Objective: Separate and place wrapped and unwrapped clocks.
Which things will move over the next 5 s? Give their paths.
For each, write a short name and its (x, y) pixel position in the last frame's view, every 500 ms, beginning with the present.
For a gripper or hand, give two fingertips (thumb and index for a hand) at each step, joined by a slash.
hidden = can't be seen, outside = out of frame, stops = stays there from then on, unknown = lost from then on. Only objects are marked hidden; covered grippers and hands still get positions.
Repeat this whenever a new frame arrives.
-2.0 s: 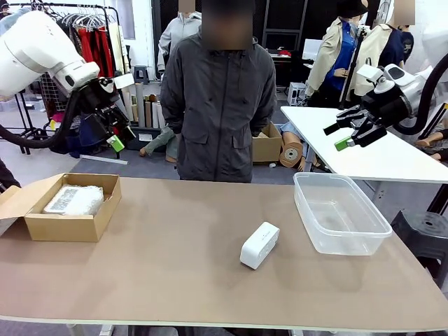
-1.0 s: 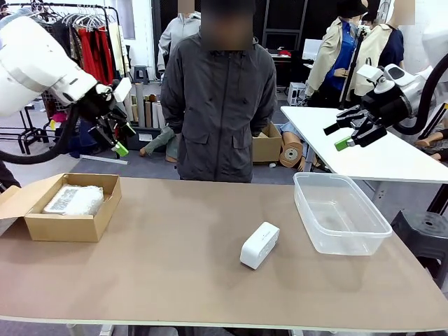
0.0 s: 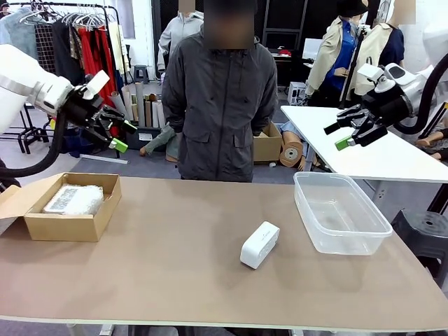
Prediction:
hand on the left: outside outside outside (174, 175)/(172, 181) (172, 180)/(170, 187) (171, 185)/(169, 192) (173, 185)/(171, 193) (174, 185)/(172, 192) (175, 184)/(173, 192) (179, 183)/(176, 191) (185, 182)/(183, 190)
hand on the right: outside outside outside (253, 179)/(256, 185) (256, 183)/(260, 190) (270, 179)/(275, 184) (276, 174)/(282, 179) (260, 178)/(270, 190) (258, 182)/(267, 195) stops

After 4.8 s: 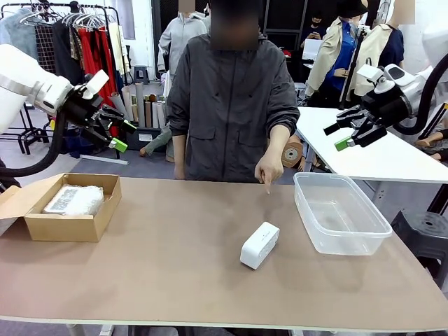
hand on the left: (183, 182)/(181, 190) (189, 183)/(186, 191) (190, 183)/(188, 191) stops
hand on the right: (260, 182)/(269, 194) (261, 182)/(270, 195) (262, 182)/(270, 195) (263, 181)/(270, 195) (265, 182)/(271, 197) (264, 183)/(270, 199) (265, 184)/(270, 200) stops
robot's right gripper: (326, 133)/(336, 146) (316, 129)/(324, 142) (302, 134)/(297, 145) (308, 158)/(301, 174) (307, 160)/(301, 175) (301, 156)/(292, 171) (282, 167)/(257, 179) (284, 170)/(249, 175) (289, 181)/(255, 185) (288, 181)/(253, 183) (284, 195)/(249, 187)

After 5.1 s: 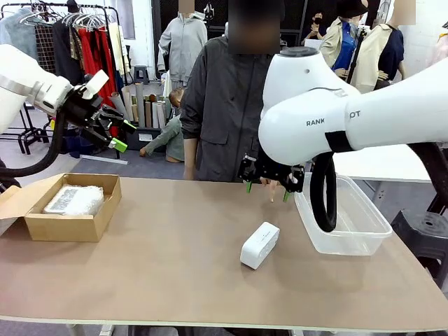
white digital clock: (260, 245) (260, 245) (260, 245) (260, 245) (260, 245) (260, 245) (260, 245) (260, 245) (258, 244) (266, 240) (274, 230)
hand on the right: (264, 186)/(272, 202) (263, 185)/(271, 202) (263, 185)/(270, 202) (262, 185)/(270, 202) (263, 185)/(270, 202) (263, 185)/(270, 202) (264, 185)/(271, 202) (264, 184)/(271, 200) (263, 176)/(270, 191) outside outside
robot's right gripper: (284, 200)/(250, 190) (288, 226)/(257, 212) (291, 241)/(262, 226) (287, 241)/(258, 226) (288, 241)/(259, 226) (285, 242)/(258, 226) (278, 249)/(252, 232) (276, 251)/(251, 234) (270, 248)/(253, 237) (273, 246)/(258, 238) (286, 227)/(268, 223)

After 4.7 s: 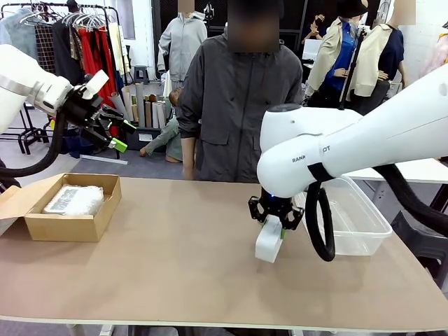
white digital clock: (270, 237) (276, 225) (280, 219) (281, 219) (279, 217) (276, 199) (286, 182) (297, 167) (299, 159) (300, 153) (298, 133)
hand on the left: (192, 184)/(190, 192) (192, 173)/(192, 180) (192, 167)/(193, 174) outside outside outside outside outside outside outside outside
robot's right gripper: (280, 239)/(264, 233) (286, 221)/(268, 219) (294, 213)/(275, 212) (291, 215)/(272, 214) (289, 213)/(270, 213) (282, 198)/(262, 198) (291, 179)/(272, 179) (301, 163)/(283, 165) (310, 153)/(293, 154) (306, 150)/(289, 149) (303, 127)/(286, 126)

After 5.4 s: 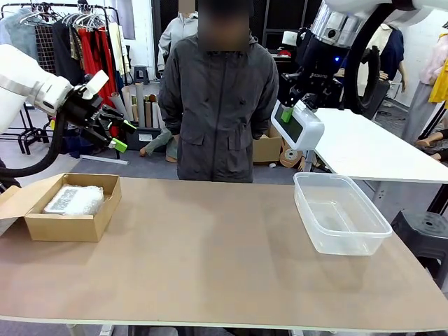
white digital clock: (298, 125) (298, 126) (298, 126) (298, 126) (311, 129) (337, 139) (344, 159) (346, 172) (345, 174) (341, 178) (336, 191)
robot's right gripper: (303, 121)/(285, 119) (303, 122)/(285, 120) (303, 122)/(285, 120) (303, 122)/(285, 120) (315, 123)/(298, 121) (343, 133)/(327, 133) (350, 152)/(333, 152) (353, 167)/(336, 168) (351, 170)/(335, 169) (349, 171)/(333, 172) (340, 186)/(325, 188)

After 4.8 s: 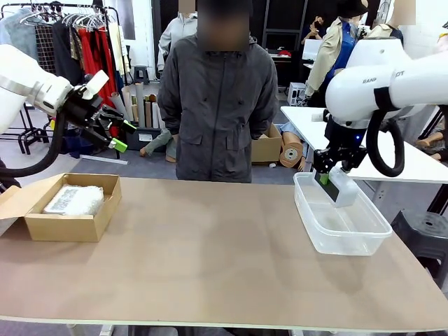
white digital clock: (336, 186) (335, 197) (337, 192) (337, 198) (337, 205) (337, 212) (336, 217) stops
robot's right gripper: (340, 181)/(325, 182) (340, 191)/(325, 193) (342, 187)/(327, 187) (342, 191)/(328, 191) (340, 202)/(326, 202) (340, 210)/(327, 210) (342, 214)/(328, 214) (348, 210)/(323, 210) (351, 204)/(325, 203) stops

